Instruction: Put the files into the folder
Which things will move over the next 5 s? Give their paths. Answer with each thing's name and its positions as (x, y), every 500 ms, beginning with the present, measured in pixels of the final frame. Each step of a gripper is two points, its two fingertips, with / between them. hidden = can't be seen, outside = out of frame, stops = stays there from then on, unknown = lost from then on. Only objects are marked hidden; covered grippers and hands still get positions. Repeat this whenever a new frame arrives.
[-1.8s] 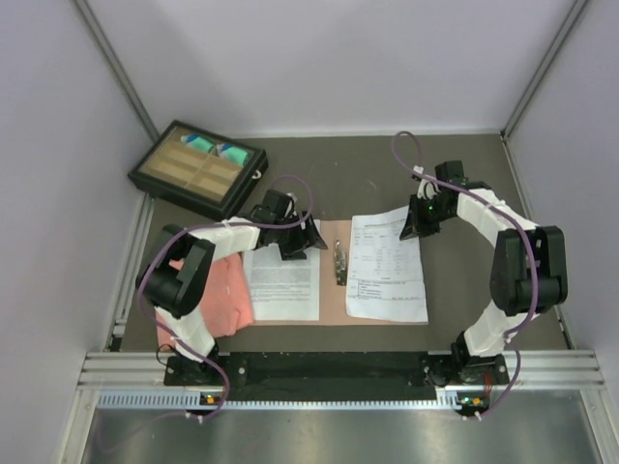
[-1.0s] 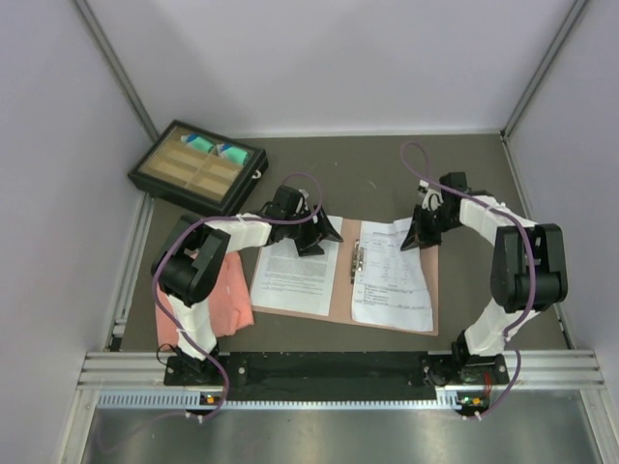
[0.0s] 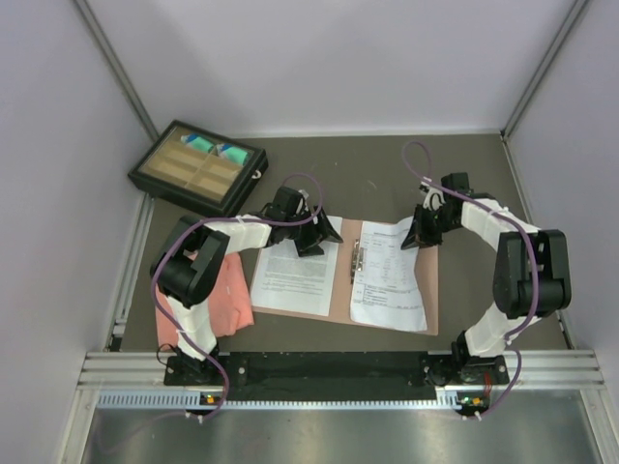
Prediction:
robot's left gripper: (323, 252)/(341, 241) (321, 253)/(340, 243) (322, 226)/(342, 221) (332, 277)/(346, 276) (330, 277)/(342, 276) (323, 274)/(338, 272) (323, 273)/(337, 272) (322, 273)/(337, 271) (320, 270)/(335, 268) stops
robot's right gripper: (402, 248)/(402, 248) (400, 248)/(410, 251) (417, 224)/(450, 231) (359, 234)/(385, 233) (342, 237)/(360, 234) (332, 238)/(351, 235) (331, 239)/(351, 236) (329, 240)/(347, 238) (335, 236)/(358, 234) (334, 237)/(358, 236) (335, 241)/(360, 240)

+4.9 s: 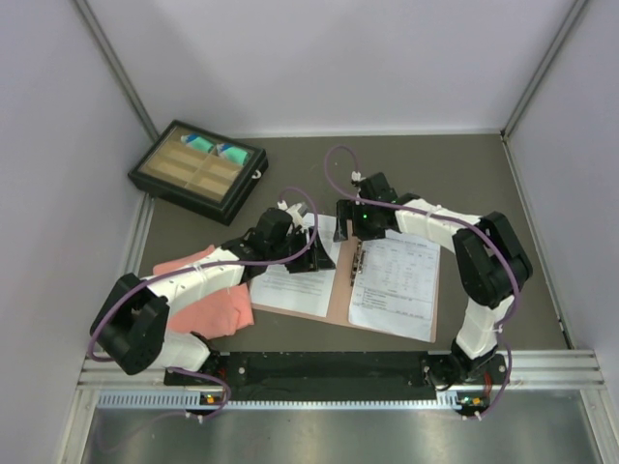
robot's left gripper: (319, 268)/(334, 266) (319, 268)/(334, 266) (320, 269)/(335, 266) (320, 268)/(334, 266) (316, 263)/(331, 259) (331, 248)/(346, 244) (328, 256)/(344, 252) (324, 256)/(340, 251) (324, 256)/(340, 250) (323, 259)/(338, 254) (321, 253)/(337, 249)
robot's right gripper: (335, 239)/(360, 239) (334, 242)/(358, 242) (333, 243)/(353, 242) (330, 245)/(349, 244) (332, 254)/(351, 253) (411, 233)/(440, 246) (414, 244)/(444, 253) (405, 239)/(436, 244) (408, 235)/(439, 238) (400, 238)/(431, 244) (365, 256)/(380, 268)

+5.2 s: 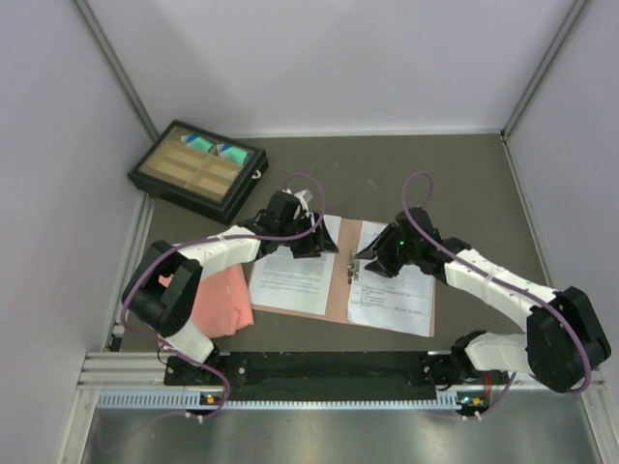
white printed form sheets: (392, 278) (392, 278) (392, 278) (392, 276) (392, 270) (392, 265) stops
white text page: (295, 262) (295, 262) (295, 262) (294, 265) (291, 274) (293, 283) stops
robot's left gripper: (321, 254)/(337, 250) (320, 256)/(336, 252) (319, 257)/(335, 253) (319, 257)/(335, 253) (325, 252)/(339, 249) (342, 254)/(349, 253) (339, 255)/(344, 255) (344, 253)/(344, 253) stops
robot's right gripper: (357, 256)/(365, 265) (346, 261)/(350, 267) (347, 263)/(350, 268) (347, 265)/(348, 266) (347, 268)/(347, 268) (350, 269)/(350, 269) (350, 269)/(350, 269) (351, 273)/(351, 273) (353, 278)/(353, 278) (356, 279)/(356, 279) (358, 280)/(358, 280)

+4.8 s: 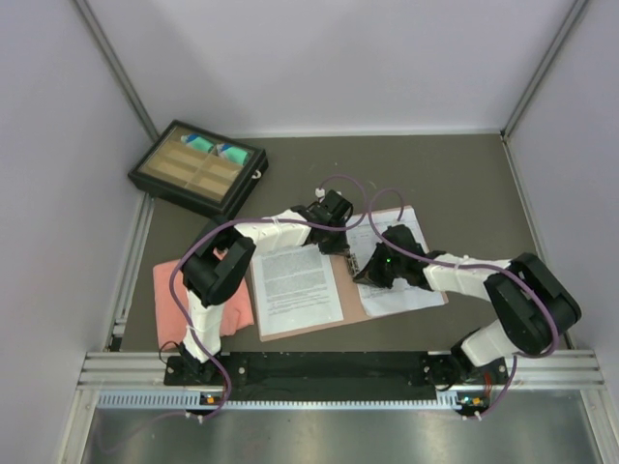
pink clip folder: (345, 272) (342, 270) (340, 270) (355, 268) (365, 265) (365, 265) (365, 265) (365, 265) (364, 264) (367, 262) (373, 257)
white printed form sheets: (393, 263) (391, 260) (388, 271) (404, 273) (413, 270) (413, 270) (413, 270) (413, 270) (412, 270) (415, 270) (419, 268)
white text page: (294, 281) (291, 276) (290, 264) (304, 258) (313, 256) (313, 256) (313, 256) (313, 256) (313, 254) (317, 249) (324, 240)
robot's left gripper: (343, 253)/(343, 253) (342, 251)/(342, 251) (341, 252)/(341, 252) (361, 249)/(361, 249) (361, 246)/(374, 242) (303, 234)/(321, 229) (284, 261)/(304, 257) (283, 261)/(303, 258) (282, 261)/(302, 258) (270, 266)/(293, 258) (281, 290)/(300, 274)
robot's right gripper: (358, 280)/(358, 280) (353, 277)/(353, 277) (362, 280)/(367, 282) (385, 257)/(409, 262) (392, 260)/(418, 261) (370, 257)/(381, 257) (368, 258)/(373, 258) (367, 257)/(372, 257) (368, 257)/(372, 257) (374, 253)/(374, 253) (381, 243)/(381, 243)

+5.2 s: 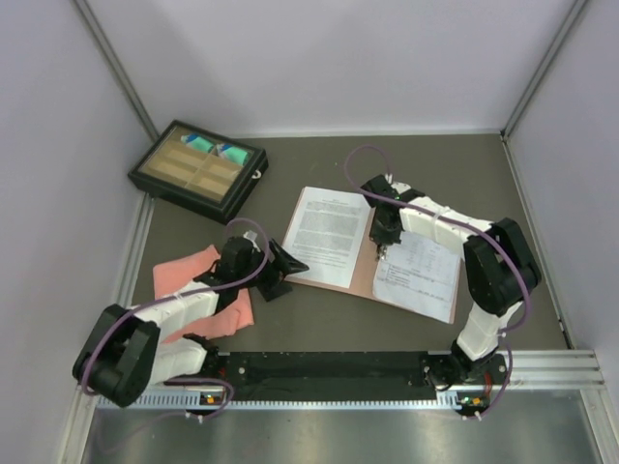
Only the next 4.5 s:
pink clip folder: (375, 254) (372, 252) (369, 253) (359, 239) (352, 223) (365, 232) (377, 241) (377, 241) (378, 236) (379, 230)
white printed form sheets: (420, 267) (417, 265) (413, 266) (398, 254) (381, 241) hidden hidden hidden hidden hidden
white text page: (327, 237) (324, 234) (321, 233) (316, 214) (313, 190) hidden hidden hidden hidden hidden
robot's left gripper: (292, 287)/(307, 268) (306, 290)/(314, 266) (310, 274)/(312, 264) (308, 245)/(308, 245) (308, 228)/(308, 228) (357, 258)/(359, 259) (372, 283)/(391, 312) (316, 241)/(344, 262) (286, 241)/(316, 260) (285, 242)/(315, 261)
robot's right gripper: (381, 242)/(381, 242) (379, 240)/(379, 240) (376, 239)/(376, 239) (370, 235)/(378, 237) (384, 221)/(416, 228) (432, 232)/(462, 246) (412, 244)/(442, 253) (334, 275)/(364, 273) (317, 267)/(346, 267) (324, 216)/(351, 222)

